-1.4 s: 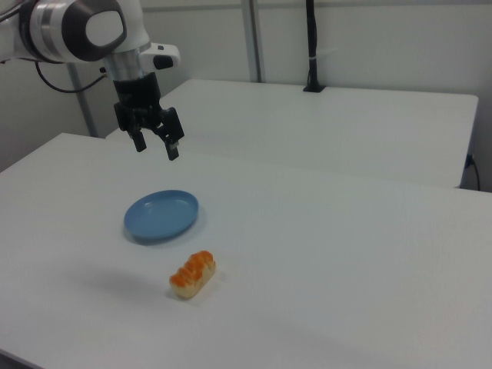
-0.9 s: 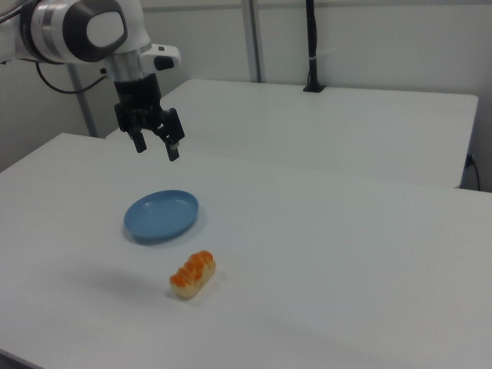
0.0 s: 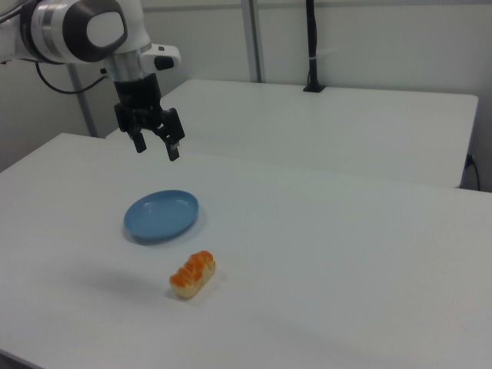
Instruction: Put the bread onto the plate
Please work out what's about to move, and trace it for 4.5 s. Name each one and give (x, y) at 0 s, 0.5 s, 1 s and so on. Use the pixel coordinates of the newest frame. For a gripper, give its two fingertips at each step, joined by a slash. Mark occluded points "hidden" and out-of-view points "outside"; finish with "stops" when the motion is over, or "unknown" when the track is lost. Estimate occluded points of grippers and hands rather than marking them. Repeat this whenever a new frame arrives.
orange-topped bread roll: (192, 274) (192, 274) (192, 274) (192, 270) (190, 245) (187, 221) (178, 217) (169, 213) stops
black robot gripper: (141, 151)/(174, 159) (154, 187)/(187, 194) (167, 224)/(200, 229) (178, 251)/(209, 255) (177, 233)/(200, 239) (176, 217)/(191, 223) (165, 212)/(183, 216) (154, 207)/(175, 209) (149, 169)/(176, 173) (145, 143)/(177, 149)

